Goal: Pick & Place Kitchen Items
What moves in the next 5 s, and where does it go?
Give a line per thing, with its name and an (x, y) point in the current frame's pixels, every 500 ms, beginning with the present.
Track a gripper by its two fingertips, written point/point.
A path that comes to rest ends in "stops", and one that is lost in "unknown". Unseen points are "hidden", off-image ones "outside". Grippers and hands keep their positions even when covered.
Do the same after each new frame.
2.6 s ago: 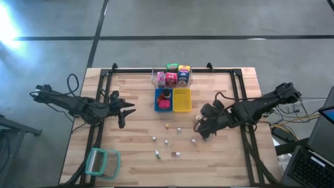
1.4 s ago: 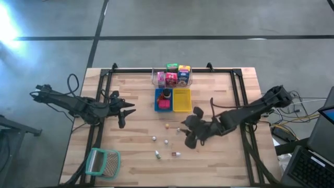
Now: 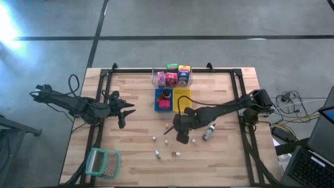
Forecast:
robot's right gripper: (178, 130)/(180, 125) (179, 131)/(180, 127) (178, 131)/(179, 127) (177, 131)/(179, 127) (177, 131)/(178, 129) (177, 133)/(178, 128) (178, 132)/(179, 129) (178, 132)/(180, 128) (178, 131)/(179, 129) (177, 129)/(178, 127) (177, 105)/(178, 103)

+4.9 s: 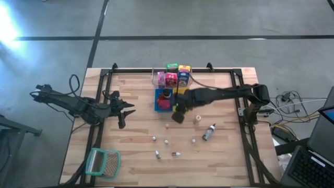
robot's right gripper: (177, 110)/(178, 108) (175, 94)/(176, 93) (176, 94)/(177, 93) (176, 95)/(178, 93) (175, 95)/(178, 93) (172, 95)/(175, 92) (169, 103)/(170, 99) (168, 119)/(169, 115) (171, 126)/(171, 122) (192, 140)/(193, 134) (193, 145)/(194, 141)

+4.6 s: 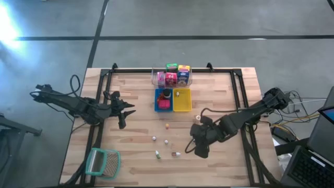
robot's right gripper: (194, 141)/(195, 136) (193, 144)/(194, 140) (192, 143)/(194, 139) (192, 144)/(193, 139) (192, 143)/(193, 140) (191, 142)/(192, 140) (183, 136)/(183, 134) (178, 112)/(179, 110) (181, 99)/(182, 98) (180, 98)/(181, 97) (178, 95)/(179, 94)

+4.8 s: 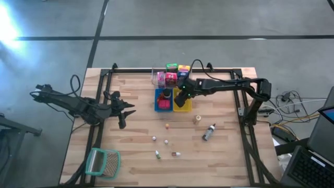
robot's right gripper: (179, 96)/(180, 95) (179, 96)/(180, 95) (180, 95)/(181, 94) (178, 95)/(181, 92) (178, 93)/(180, 91) (175, 94)/(178, 91) (173, 96)/(175, 93) (174, 95)/(176, 93) (173, 102)/(174, 100) stops

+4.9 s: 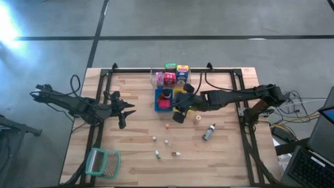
robot's right gripper: (171, 102)/(172, 101) (178, 102)/(178, 100) (180, 115)/(180, 113) (190, 116)/(190, 115) (191, 118)/(191, 116) (186, 128)/(186, 128) (169, 129)/(169, 126) (166, 130)/(168, 124) (165, 130)/(167, 125) (164, 127)/(166, 122) (165, 127)/(167, 123)

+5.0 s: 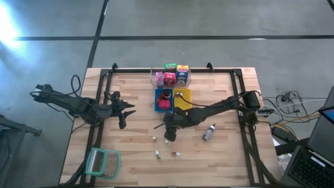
robot's left gripper: (135, 106)/(136, 110) (135, 106)/(136, 110) (135, 106)/(136, 110) (135, 106)/(136, 110) (135, 106)/(136, 110) (135, 106)/(136, 110) (135, 106)/(136, 111) (134, 108)/(135, 113) (139, 104)/(140, 109) (143, 112)/(143, 118) (146, 113)/(146, 119)
robot's right gripper: (165, 127)/(167, 123) (166, 127)/(167, 124) (170, 124)/(171, 122) (184, 99)/(185, 98) (184, 94)/(186, 93) (183, 94)/(184, 93) (183, 93)/(184, 92) (180, 92)/(184, 89) (177, 87)/(180, 84) (176, 87)/(178, 84) (181, 103)/(182, 101)

